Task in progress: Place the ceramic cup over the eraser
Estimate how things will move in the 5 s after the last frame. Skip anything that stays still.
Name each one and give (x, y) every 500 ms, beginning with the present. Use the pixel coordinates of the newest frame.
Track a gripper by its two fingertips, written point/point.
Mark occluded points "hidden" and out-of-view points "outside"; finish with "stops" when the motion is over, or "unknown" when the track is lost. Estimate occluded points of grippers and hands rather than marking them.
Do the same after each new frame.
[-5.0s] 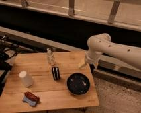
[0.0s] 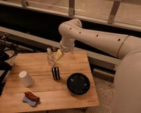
robot's right gripper: (57, 60)/(70, 53) (53, 60)/(66, 52) (52, 60)/(65, 52) (50, 59)/(62, 51) (46, 59)/(58, 51) (44, 60)/(56, 51) (43, 61)/(55, 51) (42, 62)/(53, 52) (40, 63)/(52, 53) (39, 64)/(50, 53) (37, 65)/(48, 54)

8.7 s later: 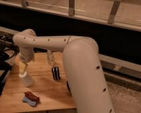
robot's right gripper: (22, 74)/(32, 62) (20, 78)/(29, 66) (17, 80)/(25, 68) (18, 81)/(26, 68) (16, 81)/(24, 69) (18, 83)/(26, 70) (18, 83)/(26, 72) (21, 81)/(25, 75) (22, 79)/(24, 76) (20, 82)/(25, 73) (17, 85)/(27, 70)

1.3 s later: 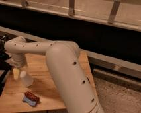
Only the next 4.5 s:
robot's right gripper: (16, 80)/(25, 68) (16, 81)/(24, 69) (17, 82)/(25, 70) (19, 84)/(27, 72) (20, 82)/(26, 74) (22, 79)/(24, 76) (20, 80)/(24, 74) (17, 84)/(26, 71) (16, 85)/(26, 70) (16, 86)/(26, 71)

